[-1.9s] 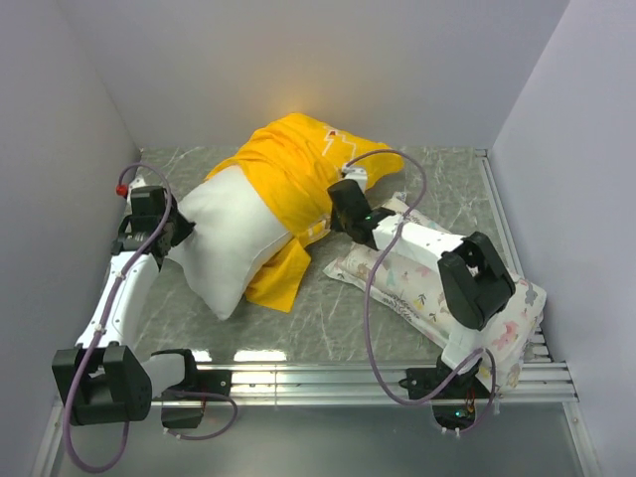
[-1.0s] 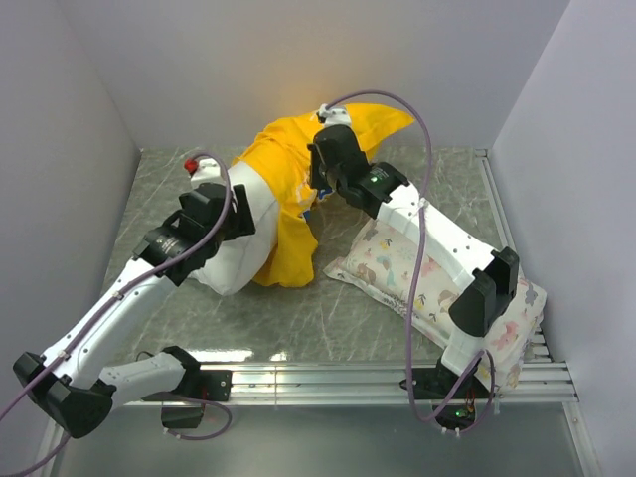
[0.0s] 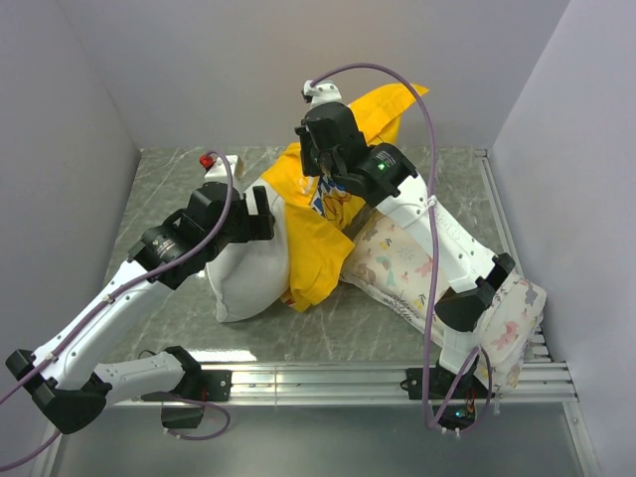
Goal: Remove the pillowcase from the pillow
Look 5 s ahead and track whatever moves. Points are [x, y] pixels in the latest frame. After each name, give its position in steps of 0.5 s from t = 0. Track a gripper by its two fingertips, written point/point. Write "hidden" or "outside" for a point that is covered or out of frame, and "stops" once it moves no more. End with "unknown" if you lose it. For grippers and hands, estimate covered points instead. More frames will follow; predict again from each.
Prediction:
white pillow: [287, 222] [282, 225] [278, 225] [270, 226] [262, 227] [247, 224] [225, 223] [207, 225] [207, 225] [214, 221] [203, 216]
yellow pillowcase: [328, 193] [321, 189] [316, 187] [305, 178] [294, 169] [293, 166] [296, 173] [295, 176] [295, 176] [297, 173] [295, 194]
robot's left gripper: [236, 218]/[273, 218] [246, 221]/[281, 222] [243, 228]/[266, 228] [236, 226]/[236, 226] [234, 226]/[234, 226] [199, 212]/[199, 212] [163, 206]/[169, 201] [187, 165]/[225, 153] [218, 213]/[253, 205] [238, 204]/[238, 204] [215, 193]/[215, 193]
robot's right gripper: [304, 155]/[304, 155] [295, 155]/[295, 155] [295, 152]/[295, 152] [307, 177]/[336, 170] [278, 225]/[290, 216] [336, 167]/[336, 167] [310, 192]/[310, 192] [299, 192]/[299, 192] [297, 195]/[297, 195] [300, 191]/[300, 191] [321, 175]/[321, 175]

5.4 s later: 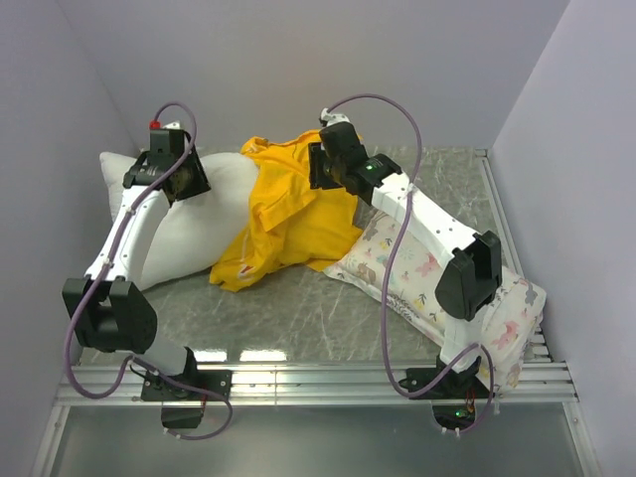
white pillow: [194, 212] [193, 209] [197, 202] [200, 200] [202, 199] [205, 198] [207, 198] [208, 200] [207, 198] [198, 203] [189, 213]
yellow pillowcase: [294, 211] [290, 207] [288, 201] [291, 197] [295, 193] [298, 190] [304, 191] [306, 192] [305, 191] [301, 189] [297, 190]
robot's left gripper: [196, 190]/[208, 186] [184, 175]/[210, 164] [191, 211]/[216, 198] [193, 226]/[209, 214] [180, 216]/[180, 216] [171, 215]/[171, 215] [202, 208]/[226, 193] [233, 216]/[245, 209] [239, 211]/[239, 211] [226, 199]/[226, 199] [187, 195]/[187, 195]
robot's right gripper: [310, 179]/[324, 178] [306, 185]/[334, 180] [278, 242]/[304, 232] [293, 228]/[293, 228] [326, 207]/[326, 207] [355, 198]/[355, 198] [340, 202]/[340, 202] [339, 206]/[340, 206] [278, 221]/[308, 211] [315, 218]/[315, 218] [342, 192]/[342, 192]

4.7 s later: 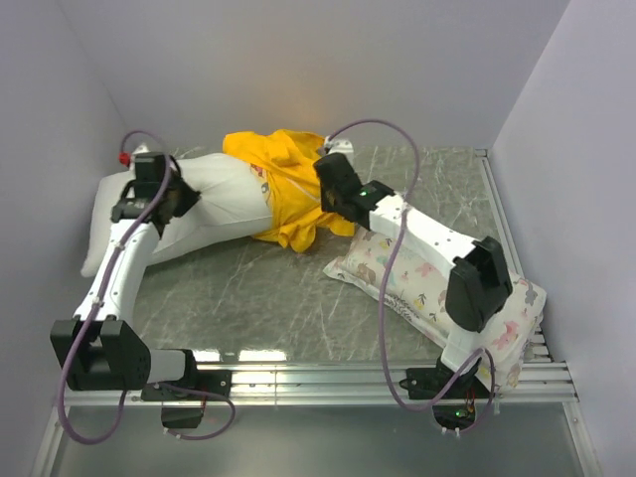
white pillow: [189, 210] [189, 215] [184, 221] [187, 222] [196, 218] [193, 219] [187, 218] [185, 216] [178, 217] [177, 211] [185, 206]
yellow pillowcase: [296, 188] [298, 192] [294, 206] [294, 211] [305, 208] [304, 212] [302, 214] [299, 210] [288, 201] [303, 181] [348, 178]
robot's left gripper: [196, 195]/[196, 195] [194, 206]/[194, 206] [199, 226]/[199, 226] [201, 228]/[201, 228] [191, 221]/[191, 221] [197, 193]/[221, 182] [260, 226]/[292, 221] [270, 216]/[270, 216] [223, 188]/[223, 188] [200, 189]/[200, 189] [189, 189]/[189, 189]
robot's right gripper: [332, 199]/[332, 199] [345, 201]/[345, 201] [301, 199]/[330, 193] [286, 225]/[302, 219] [329, 213]/[329, 213] [317, 222]/[317, 222] [304, 224]/[304, 224] [304, 219]/[304, 219] [310, 199]/[310, 199] [333, 176]/[333, 176] [371, 140]/[371, 140]

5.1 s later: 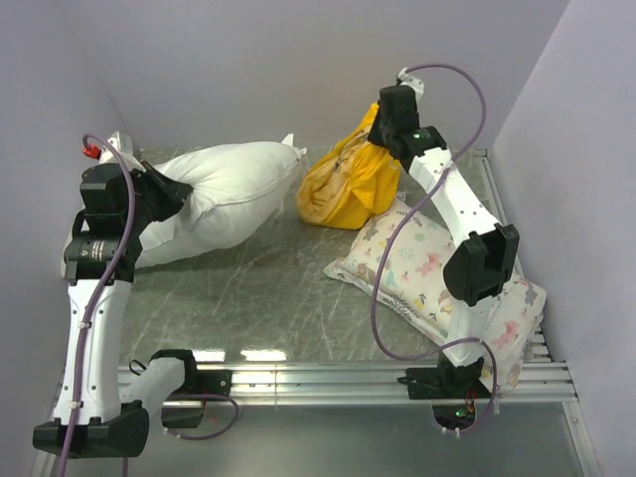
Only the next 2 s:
white pillow: [186, 206] [185, 198] [186, 201] [195, 207] [208, 215]
yellow pillowcase: [354, 178] [347, 183] [342, 193] stops
robot's left gripper: [188, 186]/[188, 186] [211, 162]/[211, 162] [244, 171]/[245, 170] [218, 168]/[237, 157] [211, 216]/[232, 210]
robot's right gripper: [375, 134]/[375, 134] [342, 144]/[347, 145] [324, 182]/[345, 184] [335, 140]/[367, 143] [365, 220]/[394, 224]

